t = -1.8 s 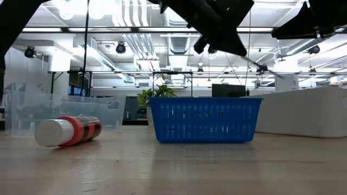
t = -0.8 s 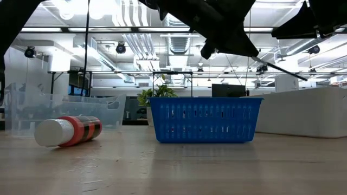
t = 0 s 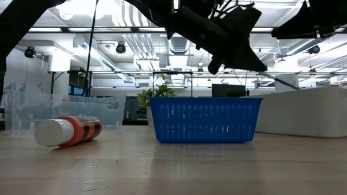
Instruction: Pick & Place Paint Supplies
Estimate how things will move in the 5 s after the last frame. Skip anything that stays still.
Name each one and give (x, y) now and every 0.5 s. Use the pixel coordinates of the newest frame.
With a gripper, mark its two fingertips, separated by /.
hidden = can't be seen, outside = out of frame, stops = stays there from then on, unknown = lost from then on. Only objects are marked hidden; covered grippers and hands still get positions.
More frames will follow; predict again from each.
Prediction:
robot's left gripper: (263, 69)/(263, 69) (263, 70)/(263, 70) (263, 70)/(263, 70) (264, 70)/(264, 70) (264, 70)/(264, 70) (261, 72)/(265, 69) (259, 74)/(265, 70) (232, 95)/(237, 94) (196, 74)/(195, 74) (174, 80)/(169, 83) (189, 47)/(183, 53)

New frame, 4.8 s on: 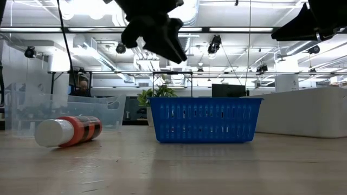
yellow paint bottle: hidden hidden hidden hidden hidden hidden hidden hidden (215, 85) (228, 69) (235, 57)
robot's left gripper: (186, 60)/(181, 63) (193, 36)/(186, 44) (197, 64)/(187, 73) (201, 100)/(189, 108) (201, 110)/(189, 118) (200, 117)/(188, 124) (194, 124)/(182, 131) (192, 125)/(188, 128) (203, 94)/(199, 98) (220, 73)/(216, 78) (227, 59)/(225, 64)
robot's right gripper: (271, 37)/(275, 39) (271, 37)/(275, 39) (271, 37)/(275, 39) (271, 39)/(275, 41) (272, 40)/(276, 42) (271, 39)/(275, 41) (271, 39)/(275, 41) (271, 39)/(275, 41) (269, 38)/(272, 38) (260, 33)/(257, 28) (256, 38)/(253, 33)

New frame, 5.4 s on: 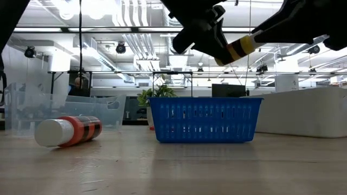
yellow paint bottle: (239, 49) (238, 48) (235, 51) (228, 47) (220, 39) (221, 21) (228, 40) (227, 62) (230, 83) (231, 96) (231, 105)
robot's left gripper: (230, 54)/(228, 59) (230, 54)/(228, 59) (228, 55)/(226, 60) (181, 53)/(172, 65) (127, 23)/(126, 23) outside outside outside outside stops
robot's right gripper: (253, 41)/(251, 35) (252, 43)/(250, 38) (252, 42)/(251, 39) (252, 43)/(251, 40) (239, 29)/(236, 29) outside (233, 15)/(231, 24) (227, 35)/(226, 42) (231, 64)/(230, 70) (230, 78)/(229, 83) (230, 83)/(229, 88)

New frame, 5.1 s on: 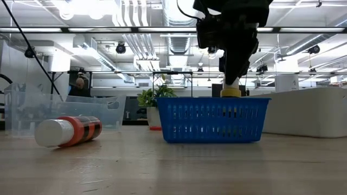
robot's left gripper: outside outside outside (49, 55)/outside outside outside outside outside outside outside outside
robot's right gripper: (229, 82)/(229, 88) (212, 58)/(211, 72) outside/(190, 19) outside/(195, 12) outside/(201, 5) outside/(202, 3) outside/(200, 4) outside/(200, 4) outside/(200, 2) outside outside

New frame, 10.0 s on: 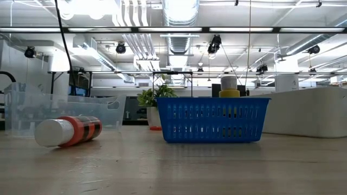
white paint bottle: hidden hidden hidden hidden hidden hidden (108, 53) (116, 115) (118, 133) (121, 134) (124, 133)
red paint bottle: (69, 131) (69, 131) (69, 131) (69, 131) (69, 131) (69, 131) (68, 131) (64, 132) (65, 132) (61, 132) (56, 132)
robot's left gripper: outside outside outside outside outside outside (139, 69)/(129, 62) (156, 131)/(149, 133) (163, 123)/(150, 123) (110, 137)/(76, 144) (102, 147)/(90, 153)

